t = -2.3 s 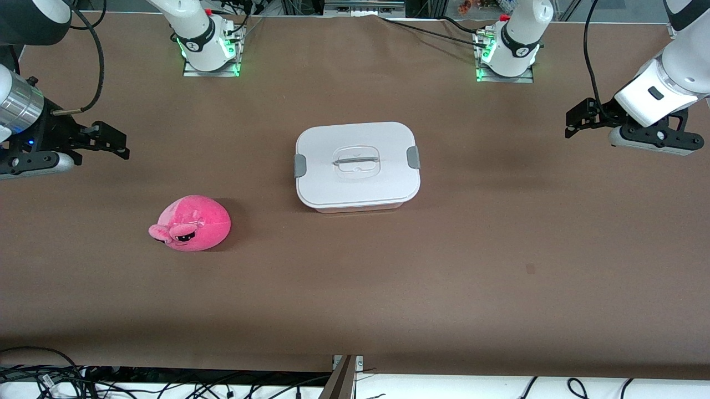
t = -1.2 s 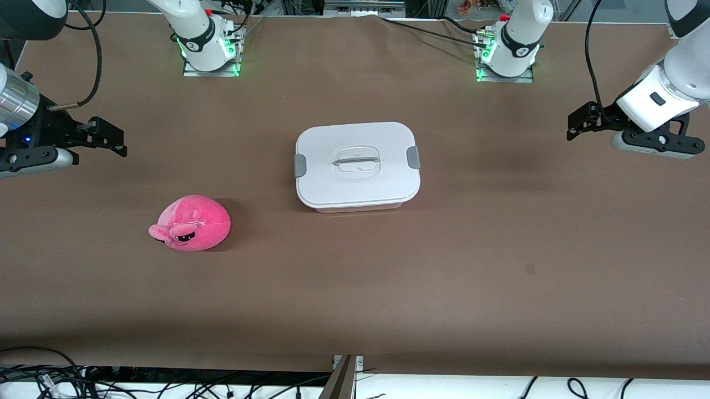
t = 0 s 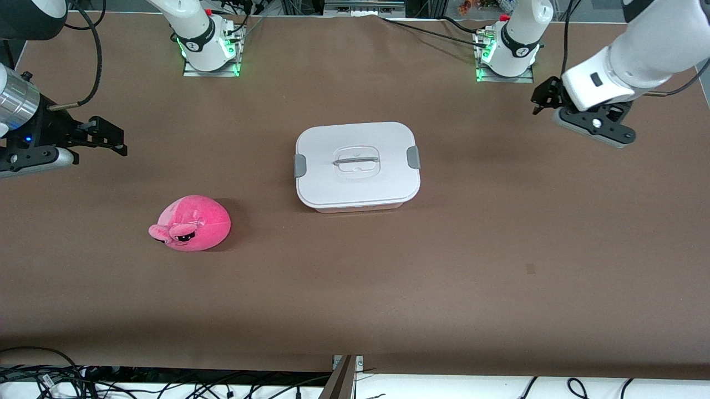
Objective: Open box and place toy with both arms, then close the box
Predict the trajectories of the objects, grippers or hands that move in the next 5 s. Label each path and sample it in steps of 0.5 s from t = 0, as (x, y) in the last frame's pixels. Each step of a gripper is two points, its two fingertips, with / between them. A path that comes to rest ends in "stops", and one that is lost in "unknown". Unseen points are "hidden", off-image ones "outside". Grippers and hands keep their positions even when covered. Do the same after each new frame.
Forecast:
white box lid with grey handle: (357, 164) (357, 164) (357, 164) (357, 164) (358, 164) (387, 152) (416, 141) (451, 140) (493, 153) (534, 167) (548, 171)
robot's left gripper: (538, 111)/(578, 127) (489, 116)/(518, 145) (389, 126)/(404, 160) (357, 131)/(363, 164) (354, 145)/(356, 166) (354, 157)/(354, 159) (378, 125)/(378, 127) (481, 141)/(482, 144) (549, 158)/(550, 161) (539, 158)/(540, 161) (543, 159)/(544, 162)
robot's right gripper: (79, 160)/(123, 152) (80, 160)/(124, 153) (81, 161)/(125, 153) (81, 161)/(125, 153) (81, 161)/(125, 153) (81, 160)/(125, 153) (97, 174)/(138, 167) (139, 200)/(174, 194) (163, 216)/(195, 208) (172, 229)/(199, 222) (184, 228)/(189, 227)

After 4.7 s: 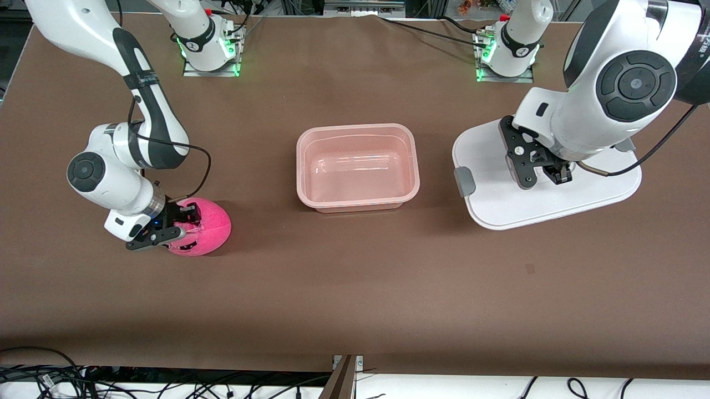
pink plush toy: (195, 226) (197, 222) (198, 218) (228, 201) (278, 176) (311, 167) (328, 170) (337, 172) (339, 175) (346, 176) (351, 179)
robot's right gripper: (177, 229)/(196, 224) (183, 229)/(187, 228) (179, 226)/(182, 225) (215, 199)/(219, 197) (277, 167)/(279, 163) (324, 147)/(324, 143) (334, 164)/(334, 161) (344, 170)/(344, 167) (347, 167)/(347, 164) (358, 184)/(362, 163) (341, 189)/(354, 159)

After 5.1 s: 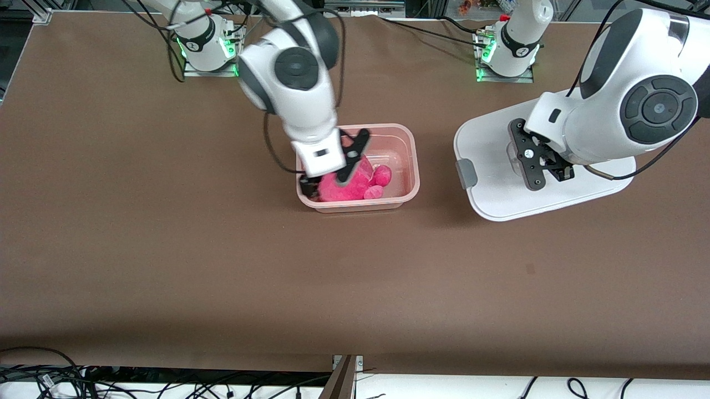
white box lid with grey handle: (545, 157) (469, 157) (393, 157) (359, 160) stops
robot's left gripper: (540, 151)/(541, 154) (462, 155)/(462, 158) (369, 154)/(369, 157) (359, 158)/(359, 161) (357, 157)/(358, 159) (354, 160)/(354, 162) (356, 161)/(356, 166) (381, 144)/(389, 173) (472, 151)/(503, 181) (547, 142)/(596, 154) (583, 123)/(628, 125)
robot's right gripper: (315, 195)/(333, 164) (181, 193)/(218, 165) (83, 144)/(130, 128) (68, 131)/(114, 121) (67, 132)/(113, 123) (66, 134)/(113, 125) stops

